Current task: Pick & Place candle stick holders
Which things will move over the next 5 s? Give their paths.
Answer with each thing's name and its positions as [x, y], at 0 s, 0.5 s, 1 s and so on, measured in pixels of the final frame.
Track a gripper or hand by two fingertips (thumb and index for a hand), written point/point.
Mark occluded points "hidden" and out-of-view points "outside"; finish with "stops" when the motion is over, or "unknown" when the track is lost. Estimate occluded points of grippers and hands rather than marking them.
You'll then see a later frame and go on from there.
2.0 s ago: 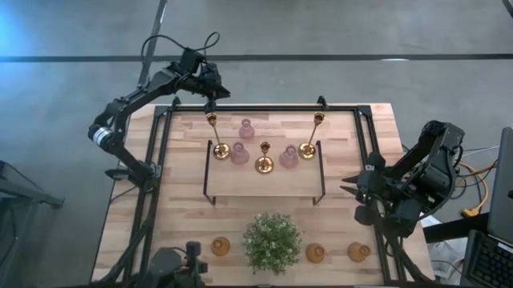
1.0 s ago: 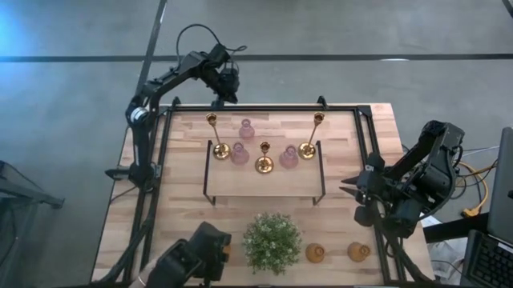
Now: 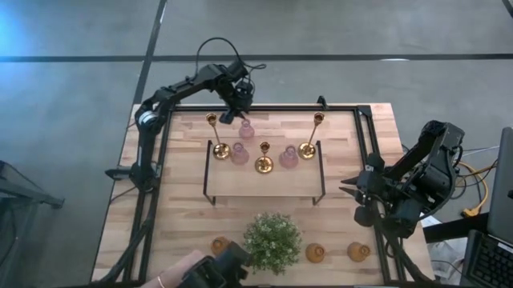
pink glass candle holder: [246, 130] [246, 130] [245, 130] [243, 131] [243, 131] [243, 130] [240, 130] [238, 131] [239, 131] [243, 126] [237, 120]
human hand: [208, 271]/[218, 260] [210, 271]/[220, 260] [212, 272]/[221, 261] [213, 274]/[223, 262] [214, 274]/[226, 261] [215, 274]/[229, 259] [215, 274]/[229, 261] [213, 276]/[227, 265] [210, 277]/[224, 268] [208, 277]/[221, 267] [194, 279]/[208, 269]
robot's left gripper: [248, 111]/[245, 116] [249, 113]/[246, 118] [249, 116]/[246, 121] [248, 119]/[245, 124] [248, 115]/[246, 120] [247, 116]/[245, 121] [244, 117]/[241, 122] [242, 122]/[240, 125] [242, 122]/[241, 124] [244, 116]/[243, 117] [237, 117]/[236, 118]

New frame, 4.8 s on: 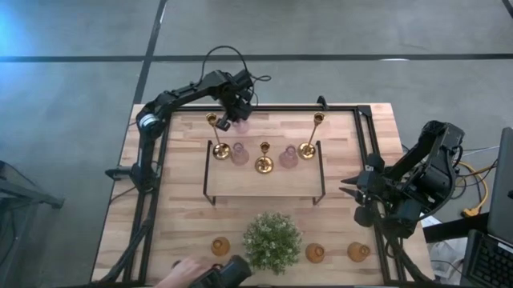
pink glass candle holder: [240, 124] [232, 113] [211, 106] [192, 107] [179, 124] [178, 146] [180, 155] [192, 168] [205, 179] [218, 189] [225, 193]
human hand: [202, 278]/[216, 269] [181, 281]/[196, 269] outside outside outside outside outside outside outside outside outside
robot's left gripper: [240, 118]/[239, 119] [230, 106]/[230, 107] [214, 97]/[214, 98] [189, 100]/[190, 102] [176, 117]/[177, 118] [174, 139]/[175, 140] [175, 144]/[176, 145] [184, 156]/[185, 157] [190, 176]/[191, 177] [211, 184]/[211, 185] [216, 182]/[216, 183]
robot's right gripper: [340, 188]/[342, 183] [340, 187]/[341, 183] [340, 188]/[342, 183] [340, 187]/[341, 184] [340, 188]/[342, 183] [351, 205]/[351, 201] [333, 199]/[334, 194] [324, 208]/[324, 202] [296, 211]/[297, 202] [273, 206]/[278, 192] [248, 207]/[254, 190]

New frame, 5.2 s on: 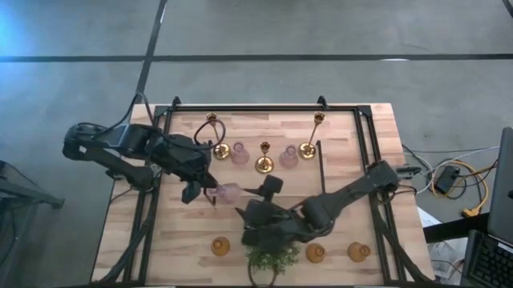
pink glass candle holder: [227, 193] [226, 198] [229, 203] [230, 203] [230, 202] [237, 198] [259, 189] [274, 186] [301, 191] [305, 194] [295, 194]
robot's left gripper: [217, 182]/[217, 183] [217, 188]/[216, 189] [225, 196]/[225, 198] [227, 195]/[226, 196] [227, 195]/[226, 197] [225, 177]/[222, 188] [200, 122]/[205, 134] [196, 121]/[203, 131] [192, 121]/[199, 130] [189, 124]/[198, 131] [185, 125]/[193, 132]
robot's right gripper: [238, 206]/[245, 189] [224, 203]/[232, 186] [221, 205]/[227, 189] [222, 203]/[227, 191] [224, 200]/[227, 193] [231, 198]/[234, 191] [255, 186]/[259, 179] [271, 184]/[276, 179] [292, 186]/[297, 180] [298, 191]/[302, 185] [290, 193]/[292, 186]

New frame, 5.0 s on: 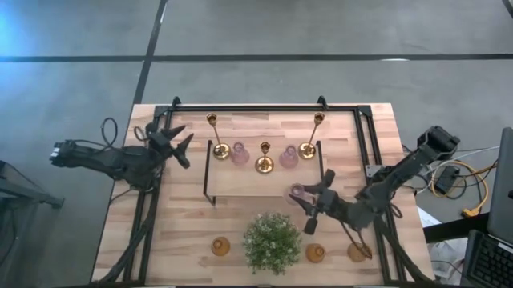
pink glass candle holder: [295, 194] [284, 188] [275, 186] [271, 185] [267, 185] stops
robot's right gripper: [290, 193]/[292, 186] [278, 187]/[281, 181] [268, 185]/[271, 179] [263, 182]/[266, 177] [260, 183]/[263, 177] [260, 180]/[263, 174] [260, 179]/[264, 174] [260, 180]/[264, 173] [260, 181]/[265, 173] [258, 183]/[266, 171] [262, 186]/[269, 174]

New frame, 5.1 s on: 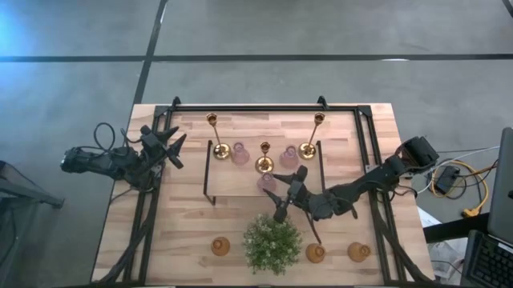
robot's right gripper: [263, 188]/[270, 175] [277, 196]/[284, 182] [283, 196]/[288, 186] [294, 199]/[295, 196] [311, 203]/[311, 203] [321, 208]/[321, 208] [324, 209]/[324, 209] [328, 220]/[328, 220] [350, 239]/[350, 239] [358, 250]/[358, 250] [377, 251]/[377, 251]

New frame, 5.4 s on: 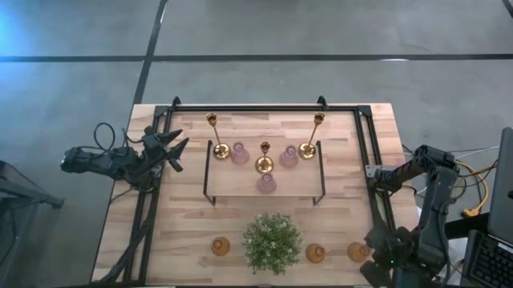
amber glass candle holder: [358, 252] [358, 252] [356, 250] [343, 242] [335, 236] stops
robot's right gripper: [377, 257]/[377, 257] [383, 264]/[383, 264] [375, 264]/[375, 264] [354, 248]/[354, 248] [343, 239]/[343, 239] [350, 231]/[351, 227] [349, 240]/[350, 227] [342, 242]/[342, 227] [336, 243]/[336, 229] [331, 241]/[332, 229] [330, 237]/[330, 230]

